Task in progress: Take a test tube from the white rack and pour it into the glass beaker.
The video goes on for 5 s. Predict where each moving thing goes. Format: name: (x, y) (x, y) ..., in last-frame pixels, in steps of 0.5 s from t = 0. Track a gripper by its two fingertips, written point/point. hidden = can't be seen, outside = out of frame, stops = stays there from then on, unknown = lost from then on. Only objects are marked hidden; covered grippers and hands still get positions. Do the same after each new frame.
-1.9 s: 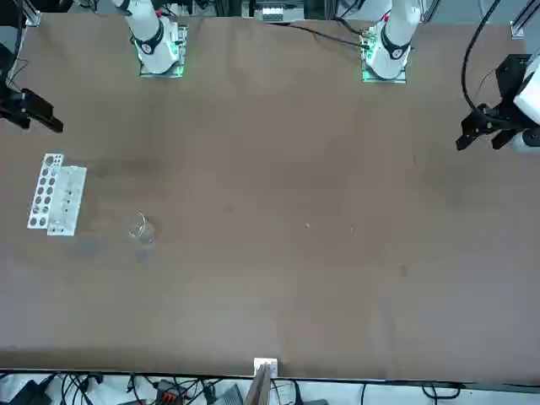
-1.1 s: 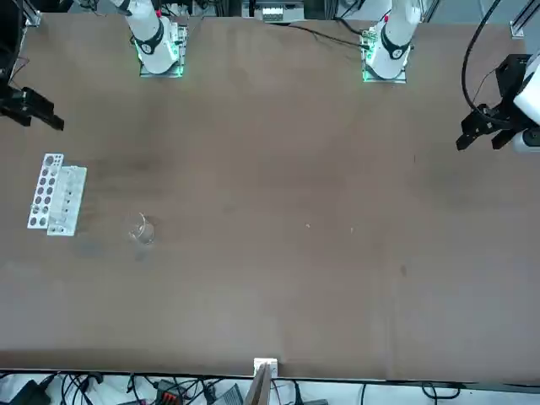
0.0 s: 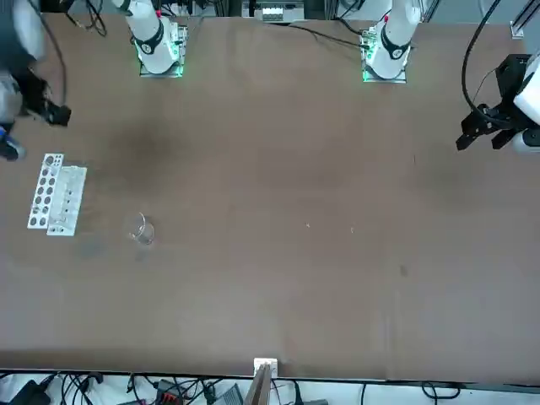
left gripper: (64, 121)/(42, 114) (79, 141)/(35, 185) (69, 143)/(41, 181) (58, 146)/(47, 177) (51, 150)/(48, 177) (48, 156)/(42, 181) (46, 160)/(39, 183) (46, 160)/(38, 182) (47, 161)/(40, 180) (46, 163)/(41, 176) (45, 165)/(42, 173)

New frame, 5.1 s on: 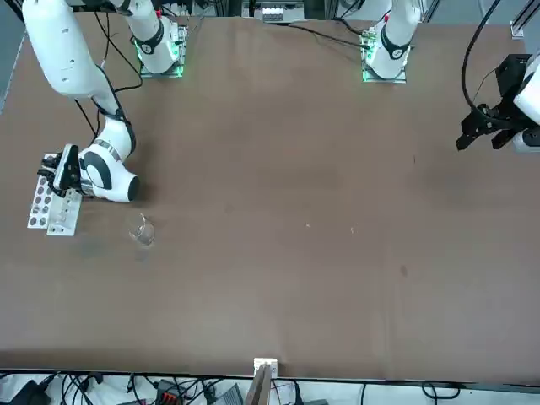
clear glass test tube: (53, 173) (44, 169) (30, 164) hidden hidden hidden (142, 199) (146, 201) (151, 202) stops
left gripper: (45, 165)/(42, 172) (36, 161)/(33, 168) (17, 152)/(15, 160) (5, 146)/(5, 154) (39, 161)/(38, 169) (116, 187)/(116, 195) (127, 192)/(127, 200) (138, 197)/(138, 205) (143, 200)/(144, 208) stops

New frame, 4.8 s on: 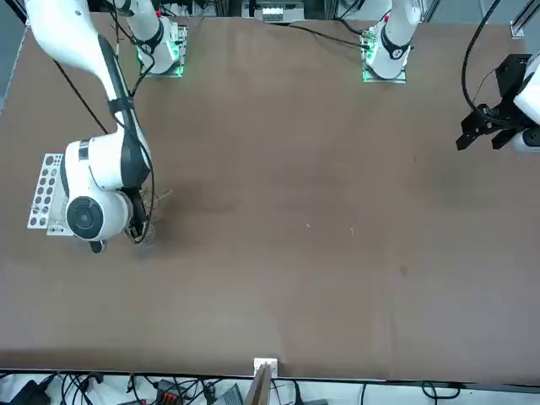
clear glass test tube: (152, 201) (154, 200) (156, 200) (157, 200) (155, 200) (152, 200) (150, 200) (145, 200) (130, 196) (103, 187) hidden
left gripper: (144, 202)/(147, 209) (145, 203)/(148, 210) (146, 204)/(150, 211) (146, 205)/(151, 212) (145, 205)/(150, 213) (143, 205)/(149, 213) (141, 205)/(146, 213) (136, 204)/(140, 212) (119, 197)/(123, 207) (92, 184)/(93, 193) (32, 166)/(31, 174)

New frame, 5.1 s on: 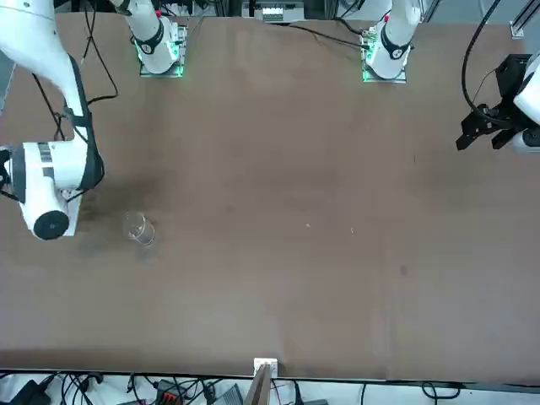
left gripper: (15, 161)/(13, 169) (12, 143)/(8, 149) (16, 143)/(10, 150) (20, 143)/(14, 151) (25, 144)/(19, 152) (28, 146)/(22, 154) (31, 150)/(25, 157) (36, 154)/(30, 160) (40, 156)/(35, 164) (46, 154)/(35, 169) (49, 152)/(32, 177)

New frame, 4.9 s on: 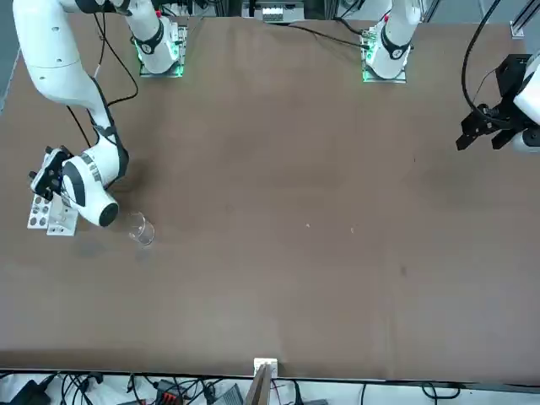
left gripper: (50, 151)/(33, 175) (46, 155)/(30, 183) (45, 175)/(35, 205) (49, 190)/(43, 220) (49, 195)/(43, 224) (42, 193)/(35, 222) (33, 192)/(26, 219) (35, 195)/(30, 218) (38, 198)/(34, 217) stops

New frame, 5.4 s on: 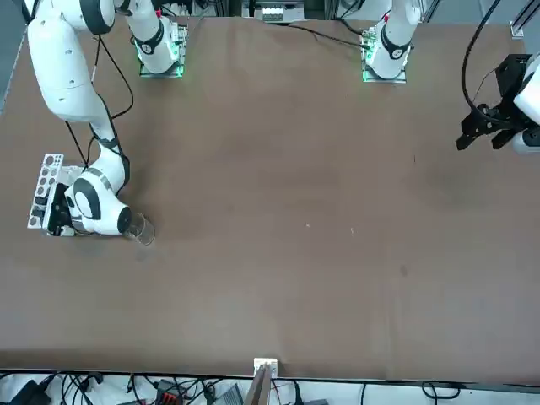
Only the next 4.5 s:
clear glass test tube: (46, 212) (44, 211) (41, 211) (29, 206) (19, 202) hidden hidden hidden hidden (153, 212)
left gripper: (38, 202)/(35, 212) (35, 203)/(33, 211) (34, 202)/(31, 210) (21, 194)/(17, 203) (8, 185)/(4, 193) (9, 176)/(8, 184) (53, 184)/(50, 192) (112, 195)/(110, 204) (132, 202)/(131, 211) (145, 208)/(146, 216)

